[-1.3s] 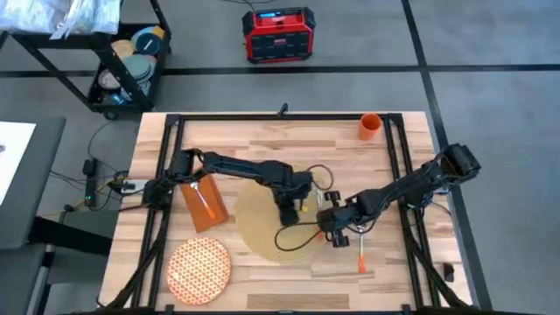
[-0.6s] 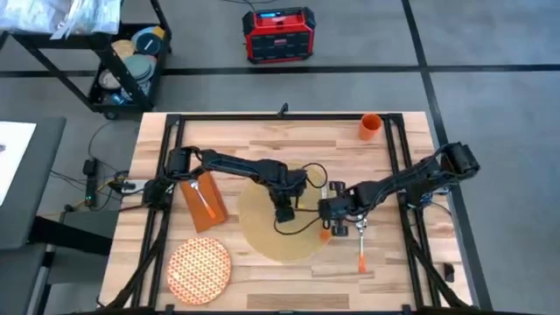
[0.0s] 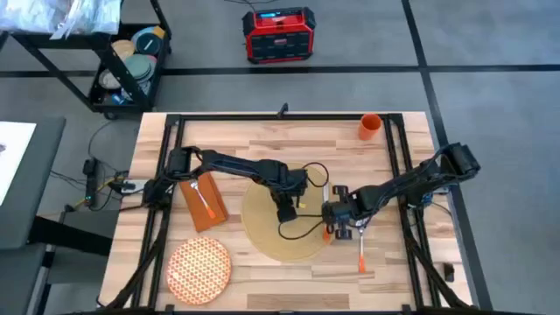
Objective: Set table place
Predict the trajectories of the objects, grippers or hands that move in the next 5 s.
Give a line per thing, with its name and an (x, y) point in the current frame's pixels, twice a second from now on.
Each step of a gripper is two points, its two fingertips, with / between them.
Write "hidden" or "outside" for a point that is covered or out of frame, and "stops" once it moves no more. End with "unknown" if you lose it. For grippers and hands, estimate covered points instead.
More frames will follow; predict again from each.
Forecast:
right gripper: (325, 217)/(330, 217) (324, 217)/(330, 216) (324, 216)/(329, 216) (324, 216)/(329, 215) (324, 218)/(331, 217) (329, 224)/(339, 223) (332, 234)/(341, 234) stops

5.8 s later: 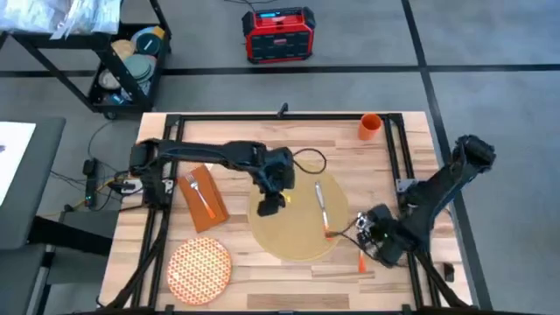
spoon with orange handle: (361, 243) (361, 243) (361, 243) (353, 227) (344, 211) (336, 199) (333, 204) stops
left gripper: (281, 189)/(284, 187) (263, 173)/(267, 171) (261, 171)/(264, 169) (259, 171)/(263, 169) (258, 171)/(262, 169) (257, 171)/(262, 169) (262, 170)/(265, 168) stops
right gripper: (361, 229)/(372, 231) (353, 235)/(368, 238) (357, 237)/(363, 238) (348, 221)/(354, 221) (340, 205)/(345, 204) (332, 192)/(337, 191) (328, 198)/(334, 196) (329, 200)/(335, 198) (328, 200)/(336, 199) (327, 201)/(338, 199) (335, 192)/(346, 190)

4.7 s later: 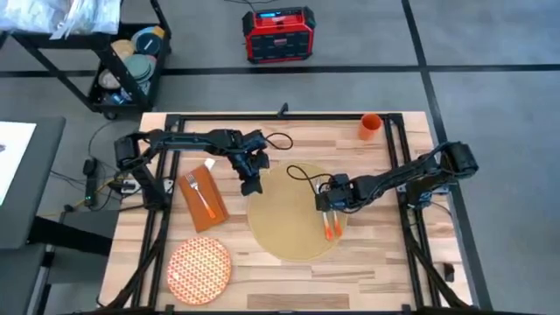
round tan placemat: (297, 211) (297, 211) (297, 211) (297, 211) (296, 212) (291, 214) (283, 213) (279, 209) stops
knife with orange handle: (323, 210) (323, 210) (323, 210) (323, 210) (322, 210) (318, 212) (308, 212) stops
spoon with orange handle: (333, 207) (333, 207) (333, 207) (333, 207) (332, 208) (327, 208) (317, 210) stops
left gripper: (263, 169)/(267, 167) (263, 176)/(267, 174) (263, 183)/(267, 181) (263, 190)/(267, 188) (260, 200)/(263, 198) (257, 207)/(261, 206) (255, 208)/(258, 207) (241, 220)/(246, 217) (213, 246)/(219, 241) (200, 250)/(205, 246) (198, 253)/(202, 249)
right gripper: (327, 200)/(339, 199) (340, 186)/(351, 185) (352, 171)/(363, 171) (365, 157)/(375, 157) (365, 157)/(375, 157) (365, 157)/(375, 157) (364, 157)/(375, 157) (362, 160)/(373, 157) (360, 163)/(370, 159) (358, 166)/(369, 162) (357, 167)/(368, 164)

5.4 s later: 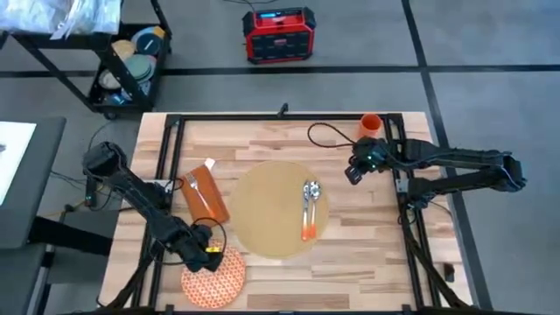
orange patterned plate: (213, 275) (225, 267) (231, 263) (232, 264) (233, 265) (235, 266) (244, 261) (260, 248) (270, 203) stops
left gripper: (209, 254)/(213, 250) (222, 244)/(225, 240) (222, 239)/(228, 232) (211, 241)/(218, 229) (211, 247)/(217, 238) (211, 254)/(216, 248) (218, 254)/(222, 249) (232, 249)/(235, 247) (245, 212)/(248, 209) stops

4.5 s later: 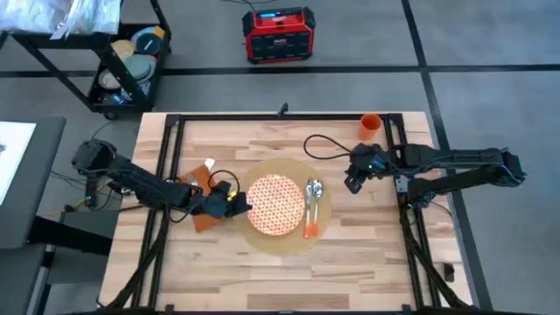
folded orange napkin: (203, 199) (203, 199) (203, 199) (203, 199) (203, 199) (203, 199) (203, 199) (203, 199) (204, 200) (208, 203) (206, 212)
fork with orange handle: (201, 196) (201, 196) (201, 196) (201, 196) (201, 196) (201, 196) (201, 196) (201, 196) (203, 197) (207, 201) (205, 211)
left gripper: (249, 209)/(253, 207) (247, 209)/(251, 207) (245, 209)/(249, 207) (243, 209)/(247, 206) (241, 207)/(245, 204) (238, 204)/(243, 200) (230, 199)/(234, 190) (216, 200)/(219, 191) (213, 202)/(216, 196) (218, 208)/(221, 203) (215, 218)/(218, 215)

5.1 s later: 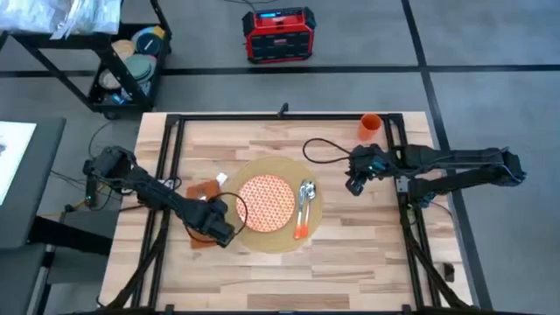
left gripper: (213, 220)/(217, 217) (210, 221)/(213, 218) (212, 220)/(215, 217) (222, 223)/(226, 219) (207, 214)/(211, 207) (213, 202)/(216, 196) (219, 190)/(221, 184) stops

